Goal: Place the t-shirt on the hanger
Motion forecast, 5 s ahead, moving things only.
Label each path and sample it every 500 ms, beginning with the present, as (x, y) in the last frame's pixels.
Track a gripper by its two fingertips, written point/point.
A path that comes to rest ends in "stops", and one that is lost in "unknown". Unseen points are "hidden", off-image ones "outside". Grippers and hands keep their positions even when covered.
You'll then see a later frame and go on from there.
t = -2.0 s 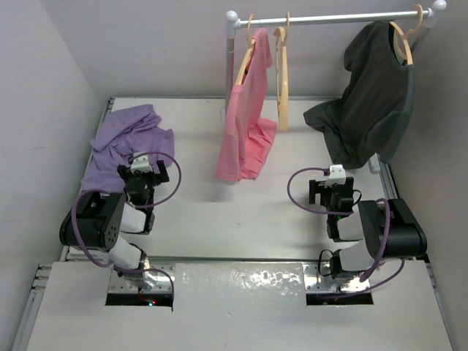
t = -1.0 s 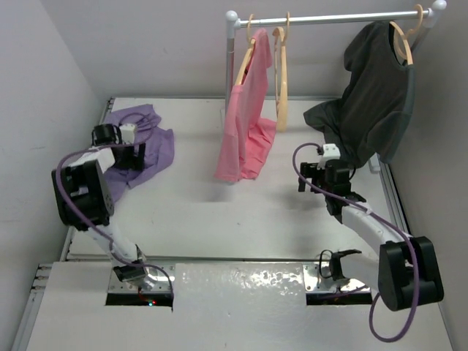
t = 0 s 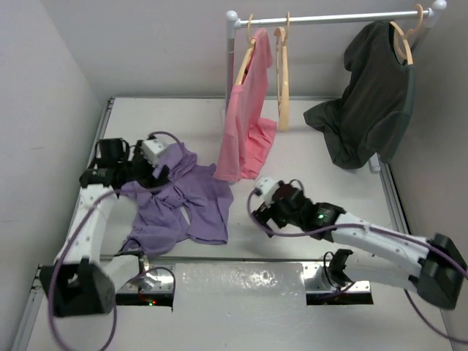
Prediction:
purple t-shirt: (175, 200) (173, 200) (182, 204) (201, 213) (212, 219) (211, 212) (211, 203) (196, 217) stops
robot's left gripper: (159, 167)/(174, 184) (140, 184)/(156, 193) (141, 179)/(142, 179) (158, 228)/(157, 235) (202, 167)/(210, 177) (212, 189)/(213, 190) (189, 140)/(190, 141) (164, 229)/(163, 241) (196, 208)/(197, 224) (196, 217)/(196, 218) (203, 203)/(204, 217)
robot's right gripper: (259, 224)/(276, 203) (211, 228)/(218, 209) (265, 230)/(265, 229) (277, 224)/(298, 216) (253, 194)/(267, 191) (262, 200)/(262, 200) (276, 169)/(276, 168) (263, 241)/(277, 229) (257, 232)/(270, 219) (247, 236)/(255, 226) (249, 223)/(249, 223)

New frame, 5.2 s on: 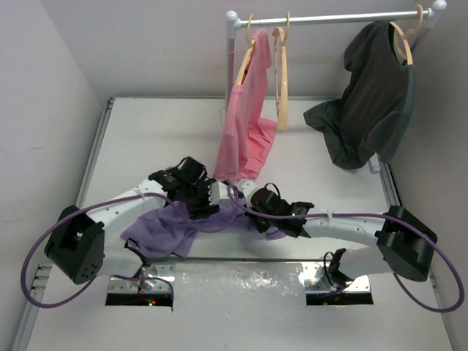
purple t-shirt: (196, 219) (196, 218) (197, 218) (198, 217) (207, 219) stops
beige hanger: (282, 73) (282, 73) (282, 73) (282, 73) (282, 73) (283, 73) (284, 73) (288, 73) (299, 74) (305, 105) (316, 183)
robot's left gripper: (207, 202)/(208, 217) (206, 209)/(206, 210) (209, 186)/(209, 188) (209, 199)/(210, 200) (212, 204)/(213, 205) (211, 200)/(212, 201) (211, 200)/(212, 201) (211, 201)/(211, 202) (211, 201)/(211, 202) (212, 201)/(212, 202) (219, 184)/(220, 185)
robot's right gripper: (250, 221)/(251, 221) (257, 229)/(260, 226) (257, 217)/(258, 217) (260, 221)/(275, 207) (253, 167)/(279, 146) (276, 56)/(311, 48) (281, 60)/(310, 53) (285, 68)/(289, 66) (295, 66)/(299, 65) (302, 102)/(305, 101) (310, 185)/(312, 183)

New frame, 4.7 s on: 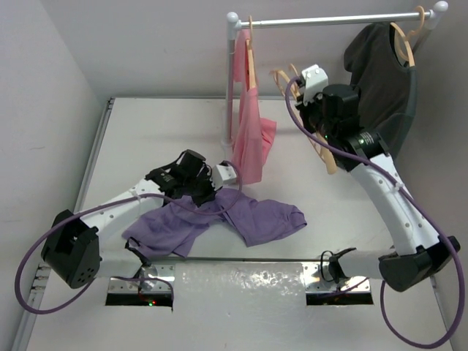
beige hanger: (307, 118) (309, 190) (294, 207) (291, 210) (293, 209) (292, 212) (294, 214) (294, 215) (292, 211) (288, 208) (281, 203)
robot's left gripper: (214, 198)/(214, 199) (223, 178)/(223, 179) (208, 183)/(212, 191) (213, 193)/(214, 200) (210, 197)/(211, 198) (216, 181)/(216, 182) (207, 196)/(206, 205) (211, 199)/(211, 201) (215, 178)/(215, 179) (212, 178)/(215, 184) (208, 189)/(210, 193)
robot's right gripper: (302, 112)/(306, 111) (297, 211)/(299, 209) (288, 210)/(290, 209) (288, 210)/(290, 209) (289, 211)/(291, 210) (289, 217)/(291, 215) (293, 215)/(295, 213) (293, 217)/(295, 215) (296, 215)/(298, 213) (285, 206)/(286, 205) (278, 201)/(279, 200)

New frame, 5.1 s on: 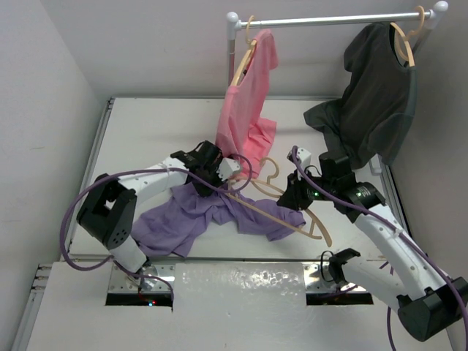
purple t-shirt: (205, 214) (205, 214) (203, 213) (202, 209) (200, 208) (199, 206) stops
beige hanger: (279, 203) (275, 204) (273, 200) (267, 203) (266, 200) (265, 197) (262, 197) (259, 198) (258, 202) (253, 203) (248, 202)
robot's left gripper: (208, 192)/(210, 195) (211, 194)/(211, 195) (216, 185)/(216, 186) (218, 183)/(218, 184) (219, 187)/(219, 188) (224, 180)/(224, 181) (222, 170)/(222, 181) (195, 150)/(194, 168) (211, 170)/(205, 193) (210, 181)/(205, 196) (208, 190)/(207, 194)
robot's right gripper: (277, 202)/(279, 200) (274, 206)/(276, 204) (269, 198)/(271, 195) (263, 205)/(264, 202) (260, 195)/(261, 192) (260, 196)/(261, 193) (258, 196)/(260, 193) (255, 201)/(256, 198) (254, 204)/(255, 201) (251, 206)/(252, 203) (249, 202)/(250, 200)

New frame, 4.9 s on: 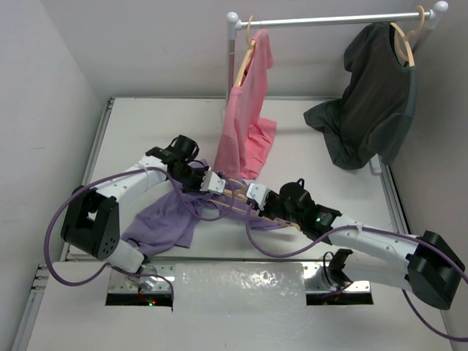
purple t-shirt: (196, 208) (196, 209) (197, 208) (197, 206) (195, 206) (195, 205) (201, 207) (208, 208) (212, 209) stops
beige hanger: (249, 203) (246, 200) (238, 177) (240, 159) (241, 154) (241, 154) (241, 162) (242, 172) (242, 180) stops
robot's left gripper: (208, 189)/(207, 193) (215, 190)/(213, 194) (206, 183)/(207, 186) (215, 169)/(216, 172) (219, 164)/(221, 167) (219, 165)/(221, 168) (220, 174)/(222, 177) (219, 170)/(220, 174) (215, 179)/(215, 183) (214, 177)/(214, 180) (208, 176)/(208, 180)
robot's right gripper: (249, 203)/(250, 200) (240, 197)/(241, 194) (238, 186)/(255, 162) (252, 184)/(260, 182) (227, 200)/(244, 197) (222, 188)/(237, 188) (278, 188)/(279, 189) (299, 179)/(299, 180) (295, 187)/(296, 187) stops

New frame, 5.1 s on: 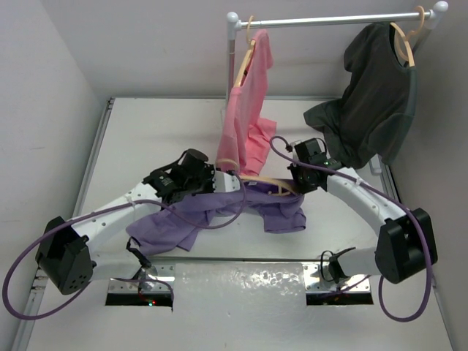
purple t-shirt: (212, 209) (212, 212) (212, 215) (213, 219) (216, 220) (224, 220) (235, 219) (264, 229) (297, 168) (290, 133) (278, 116)
beige hanger: (241, 184) (241, 193) (241, 199) (245, 203) (252, 204) (260, 204) (271, 201) (312, 204) (333, 111) (308, 68) (292, 48)
robot's left gripper: (208, 177)/(208, 180) (208, 177)/(209, 180) (218, 191)/(218, 194) (222, 192)/(222, 196) (222, 176)/(223, 205) (194, 184)/(200, 204) (188, 177)/(188, 179) (187, 171)/(194, 194) (187, 158)/(198, 180) (187, 152)/(198, 175) (186, 161)/(198, 183)
robot's right gripper: (299, 190)/(300, 189) (294, 185)/(294, 184) (255, 188)/(267, 172) (250, 211)/(255, 200) (258, 205)/(259, 203) (265, 205)/(266, 204) (275, 208)/(277, 206) (312, 218)/(315, 217) (338, 121)/(341, 120) (310, 83)/(313, 81) (289, 62)/(292, 62)

